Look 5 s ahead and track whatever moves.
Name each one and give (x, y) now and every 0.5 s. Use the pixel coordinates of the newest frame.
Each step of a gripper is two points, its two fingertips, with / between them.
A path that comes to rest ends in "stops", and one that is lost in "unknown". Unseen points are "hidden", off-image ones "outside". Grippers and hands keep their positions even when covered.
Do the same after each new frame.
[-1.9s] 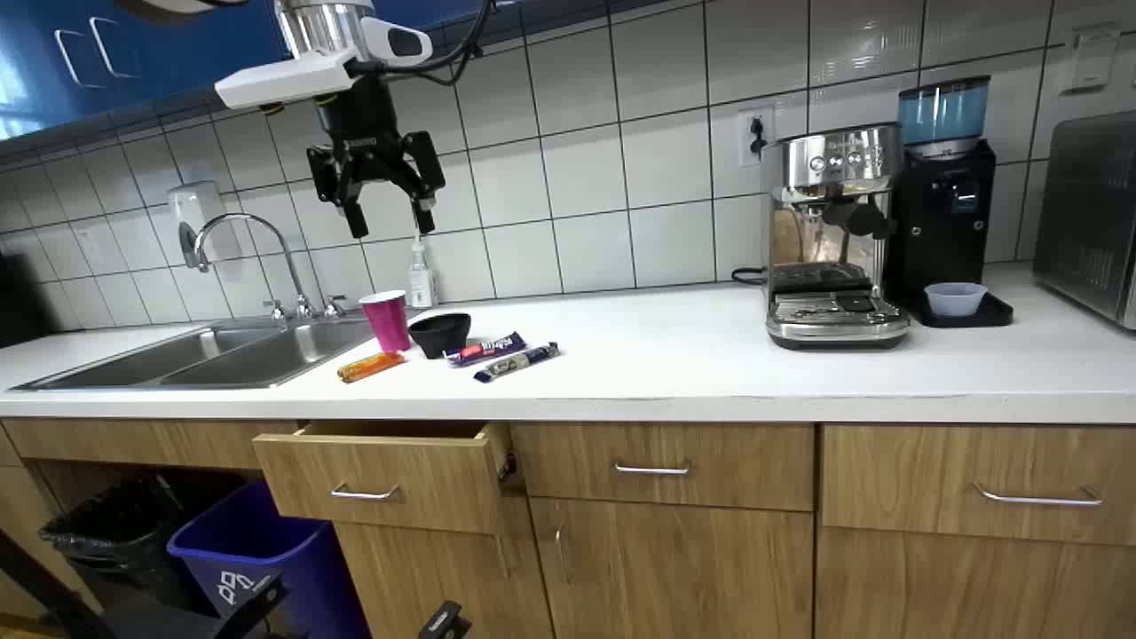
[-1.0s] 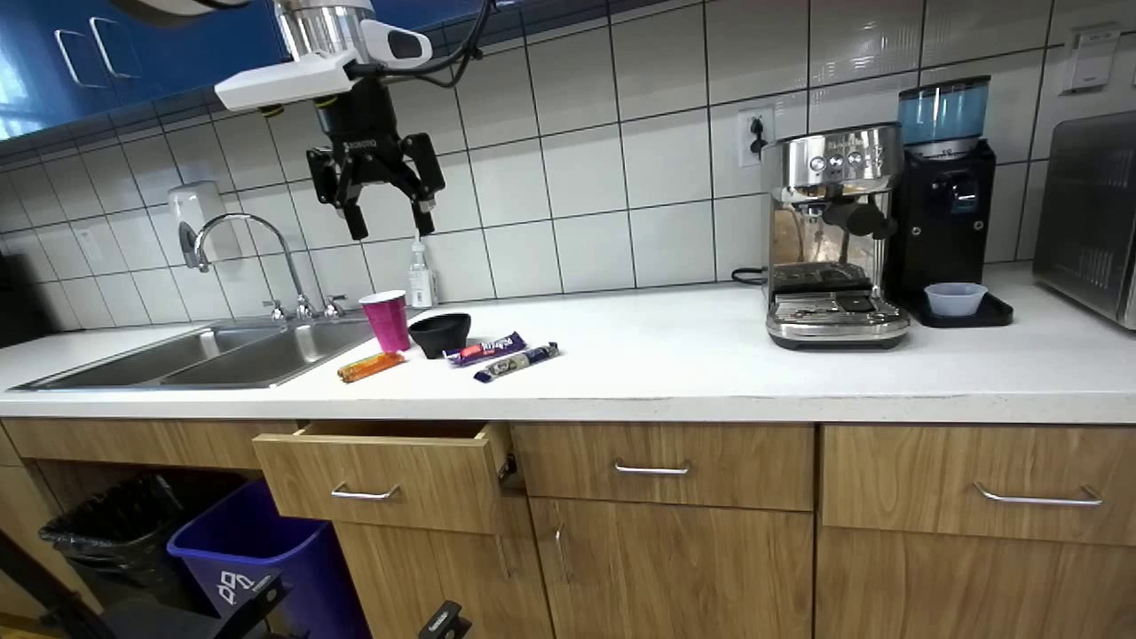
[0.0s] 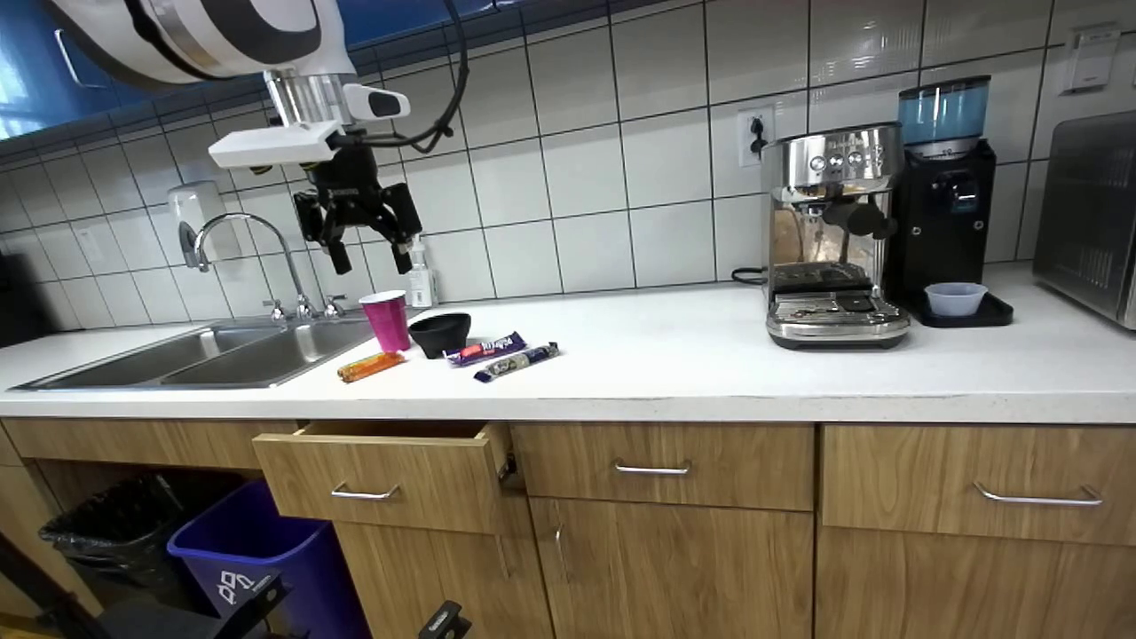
gripper: (404, 272)/(347, 273) (402, 300)/(349, 299) (406, 322)/(357, 319) (408, 337)/(362, 334) (408, 354)/(364, 351) (401, 366)/(357, 362) (408, 384)/(364, 381) (416, 402)/(372, 402) (420, 408)/(375, 410) (421, 414)/(378, 414) (420, 423)/(378, 422)

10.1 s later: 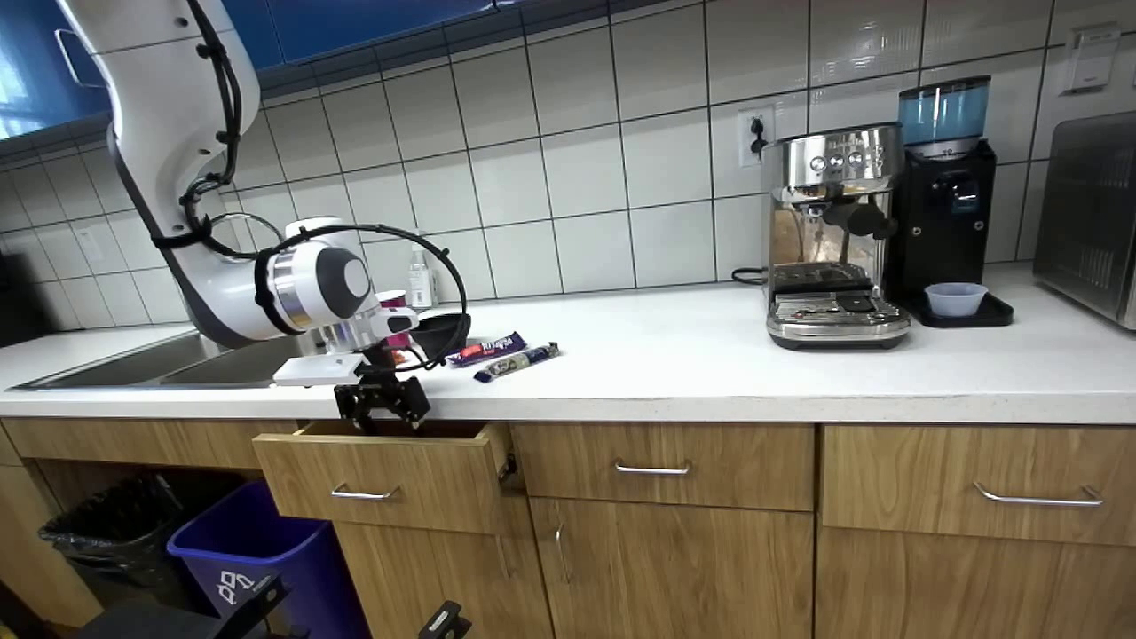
wooden drawer with metal handle: (385, 474) (385, 474) (382, 477) (375, 484) (364, 493) (354, 502) (347, 508) stops
gripper: (416, 440)/(373, 441) (414, 442)/(369, 442) (408, 448)/(362, 448) (397, 457)/(350, 457) (381, 472)/(332, 472) (366, 486)/(315, 485) (354, 497)/(302, 497) (346, 504)/(293, 504) (344, 492)/(292, 492) (349, 440)/(299, 440) (355, 395)/(305, 396)

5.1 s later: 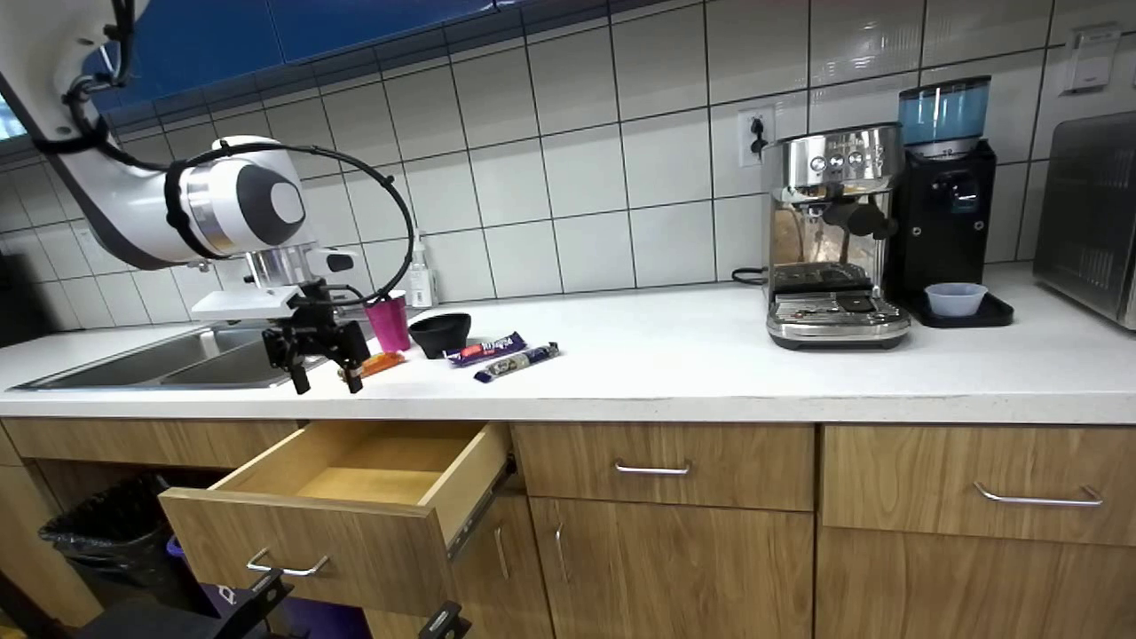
gripper: (355, 390)/(306, 391) (358, 365)/(311, 366) (360, 359)/(315, 360) (363, 358)/(322, 359) (364, 359)/(330, 358) (364, 361)/(334, 358) (361, 361)/(335, 358) (362, 361)/(336, 357) (364, 363)/(338, 359) (374, 361)/(348, 354) (359, 361)/(334, 353)

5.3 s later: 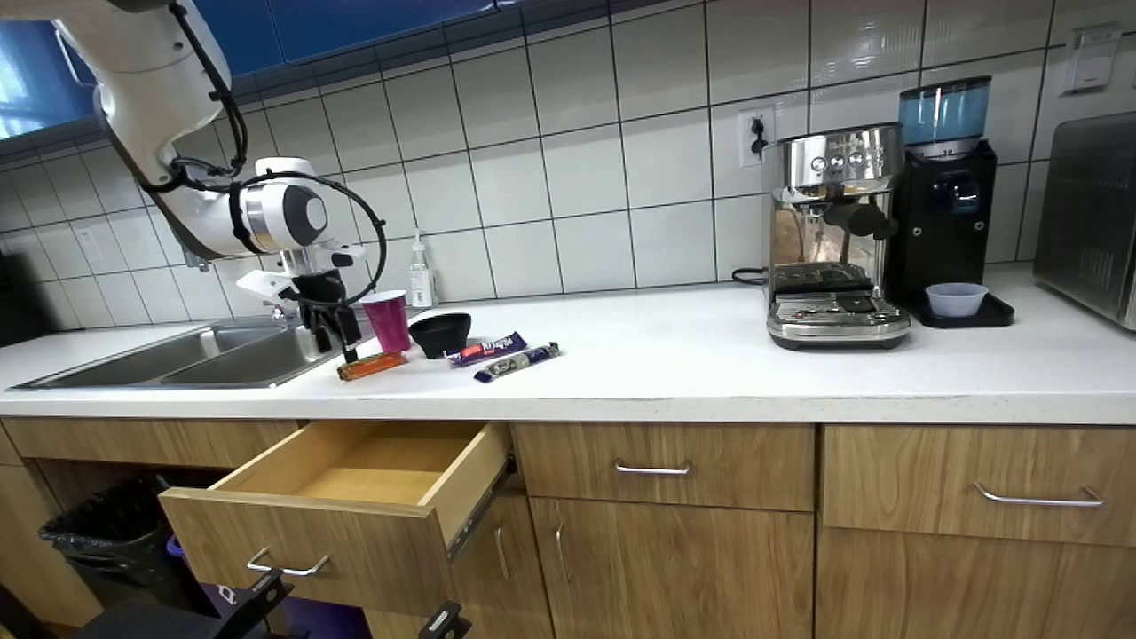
orange snack bar: (371, 366) (371, 366) (371, 366) (371, 366) (371, 366) (371, 366) (371, 366) (370, 365) (361, 363) (343, 363) (325, 374)
gripper: (352, 360)/(327, 351) (363, 362)/(339, 352) (370, 361)/(346, 352) (374, 362)/(351, 353) (377, 363)/(354, 354) (381, 363)/(358, 355) (382, 364)/(361, 357) (379, 367)/(369, 364) (369, 365)/(359, 362) (352, 365)/(341, 362) (335, 376)/(324, 373)

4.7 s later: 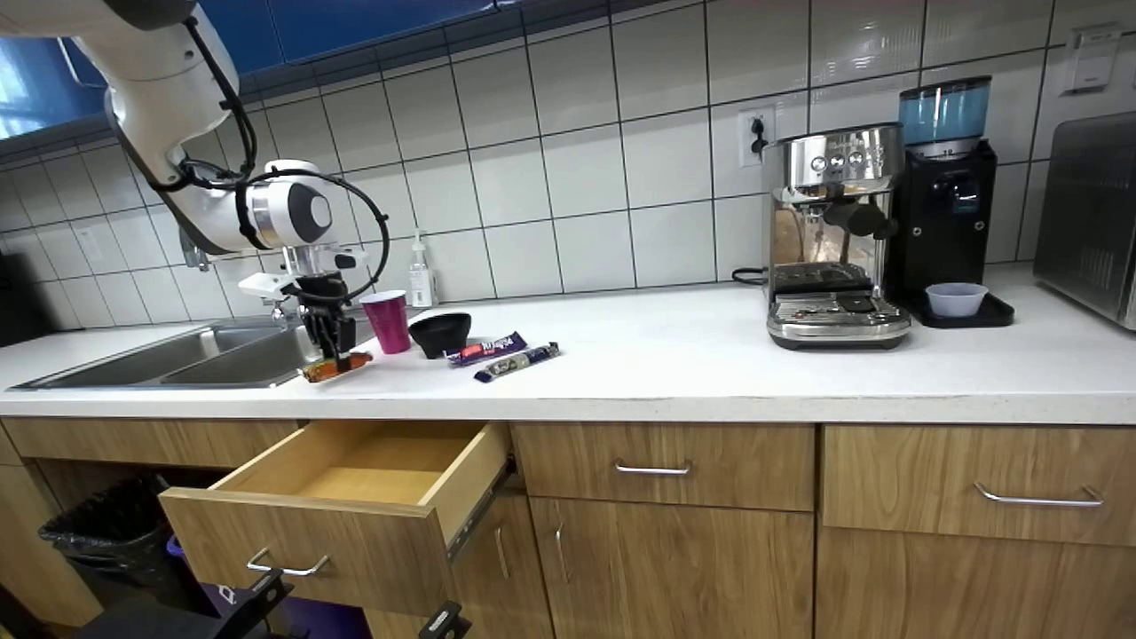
orange snack bar: (335, 367) (316, 379) (305, 395) (295, 412) (285, 429) (293, 450) (303, 472) (314, 494) stops
gripper: (345, 370)/(334, 366) (326, 381)/(314, 378) (311, 394)/(297, 393) (303, 415)/(287, 415) (297, 432)/(280, 433) (303, 436)/(285, 437) (311, 429)/(277, 433) (314, 407)/(275, 411) (326, 383)/(287, 388) (344, 361)/(304, 369) (361, 354)/(323, 361)

